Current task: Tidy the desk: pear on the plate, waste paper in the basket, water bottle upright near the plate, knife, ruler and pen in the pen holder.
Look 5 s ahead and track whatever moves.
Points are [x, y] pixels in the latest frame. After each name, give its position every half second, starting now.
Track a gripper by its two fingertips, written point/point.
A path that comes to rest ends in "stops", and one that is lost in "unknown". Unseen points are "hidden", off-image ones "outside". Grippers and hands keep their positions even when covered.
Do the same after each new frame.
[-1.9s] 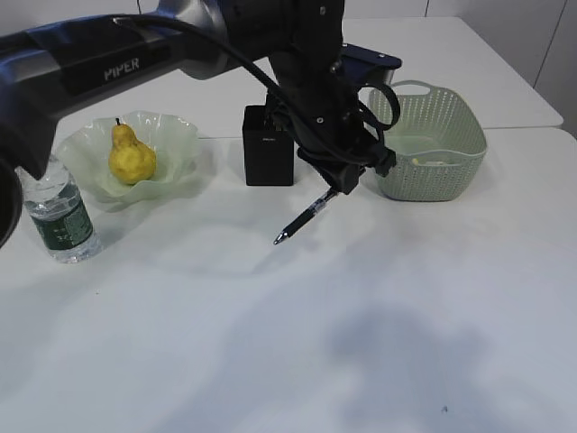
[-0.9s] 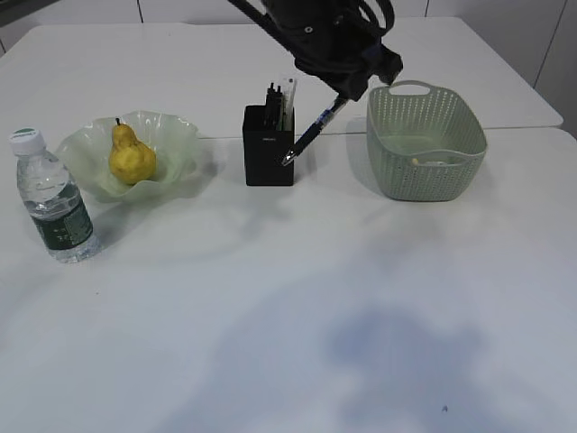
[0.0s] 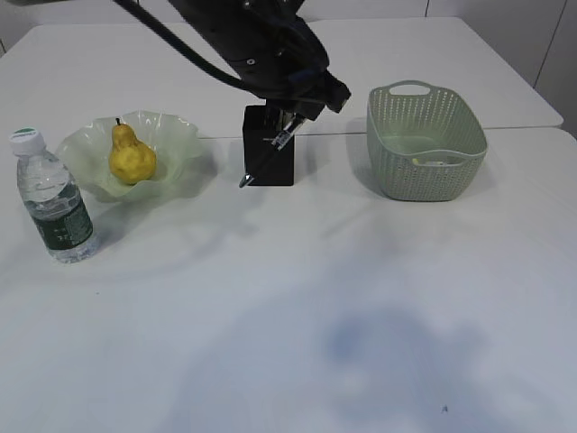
black pen: [283, 137] [260, 111] [248, 70] [246, 31] [250, 30] [258, 32] [258, 33] [258, 34] [260, 43] [262, 51] [267, 61]
robot's left gripper: [308, 104]/[314, 107] [274, 83]/[280, 86] [254, 36]/[260, 38] outside outside outside outside [259, 1]/[265, 1] outside [260, 7]/[266, 8] [270, 23]/[276, 24]

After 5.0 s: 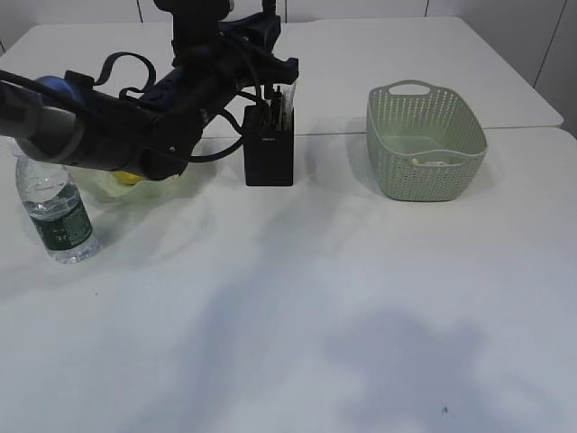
black pen: [269, 61] [254, 61] [255, 65] [259, 76] [262, 91] hidden [261, 137] stops
robot's left gripper: [270, 22]/[276, 23] [259, 28]/[265, 29] [255, 28]/[260, 29] [258, 47]/[264, 48] [264, 57]/[269, 58] [261, 69]/[281, 73] [255, 50]/[282, 56] [232, 35]/[261, 43] [176, 56]/[208, 67] [98, 77]/[134, 90] [2, 62]/[39, 73]

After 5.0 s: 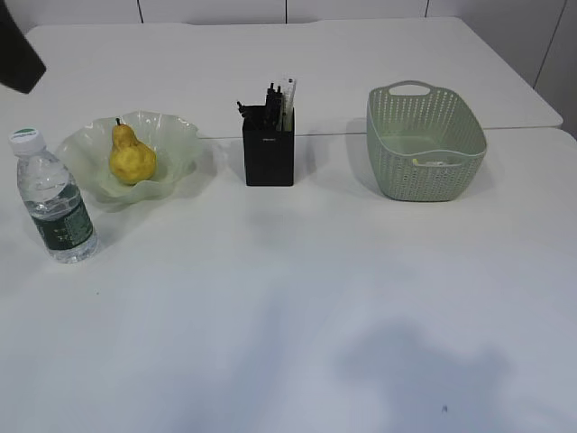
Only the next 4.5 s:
robot's left gripper: outside/[31, 75] outside outside stops

